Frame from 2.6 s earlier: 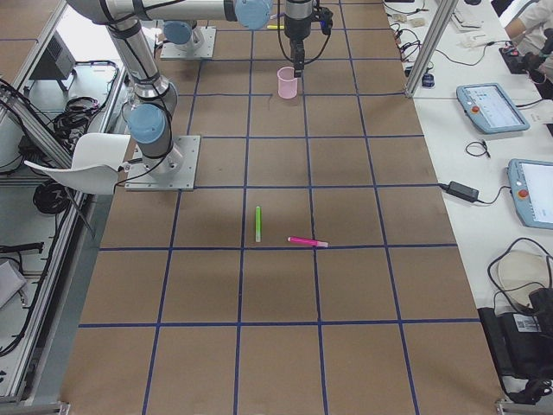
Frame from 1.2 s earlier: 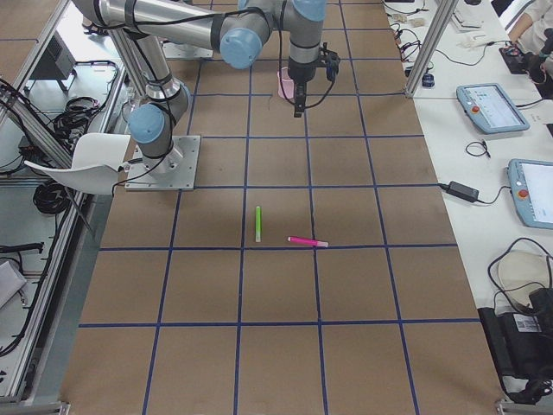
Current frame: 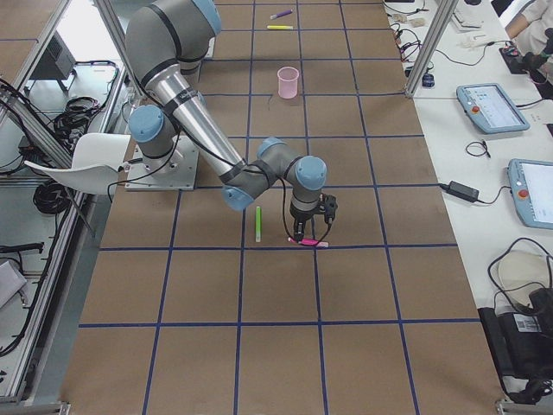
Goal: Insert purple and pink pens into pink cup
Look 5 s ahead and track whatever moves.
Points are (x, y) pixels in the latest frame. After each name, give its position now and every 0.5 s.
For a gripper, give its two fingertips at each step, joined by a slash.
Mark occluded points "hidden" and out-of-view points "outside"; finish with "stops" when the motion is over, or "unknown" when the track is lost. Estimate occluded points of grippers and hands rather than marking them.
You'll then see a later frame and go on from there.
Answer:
pink pen: (308, 242) (308, 242) (308, 242) (308, 242) (316, 205) (325, 167) (322, 128) (310, 87) (303, 62) hidden (288, 69)
right gripper: (297, 241)/(300, 233) (293, 245)/(296, 237) (293, 244)/(295, 238) (293, 243)/(294, 238) (300, 207)/(301, 202) (308, 170)/(309, 165) (306, 129)/(307, 125) (298, 84)/(299, 81) (292, 56)/(293, 53) (288, 54)/(290, 51) (284, 62)/(285, 59)

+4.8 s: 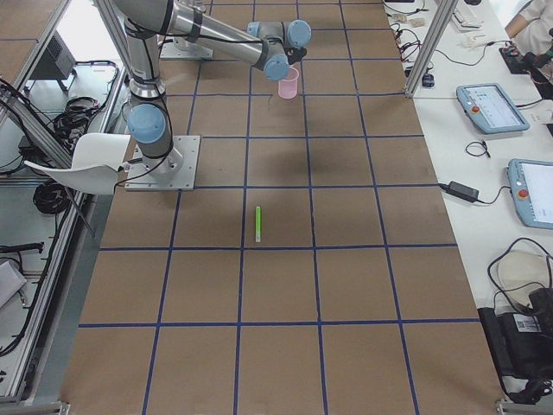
purple pen: hidden hidden hidden hidden (318, 14) hidden hidden hidden (292, 68) (290, 74) (289, 79)
right gripper: (286, 53)/(288, 50) (283, 67)/(284, 64) (282, 72)/(284, 67) (285, 83)/(287, 77) (292, 98)/(293, 92) (301, 114)/(303, 107) (306, 105)/(307, 98) (310, 91)/(310, 85) (312, 79)/(312, 73) (310, 80)/(310, 74) (308, 82)/(309, 76)
left gripper: outside outside outside outside (327, 10)/(326, 6) (319, 18)/(317, 15) (312, 33)/(310, 30) (306, 48)/(304, 45) (300, 61)/(299, 58) (302, 56)/(300, 52) (304, 50)/(302, 46)

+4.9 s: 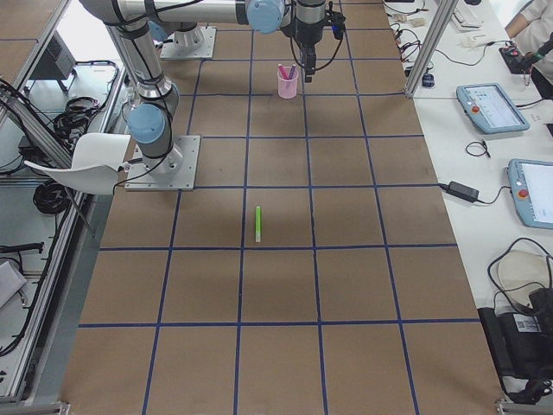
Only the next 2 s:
right gripper: (308, 82)/(308, 76) (308, 83)/(309, 77) (310, 81)/(310, 75) (312, 77)/(313, 71) (315, 73)/(315, 67)

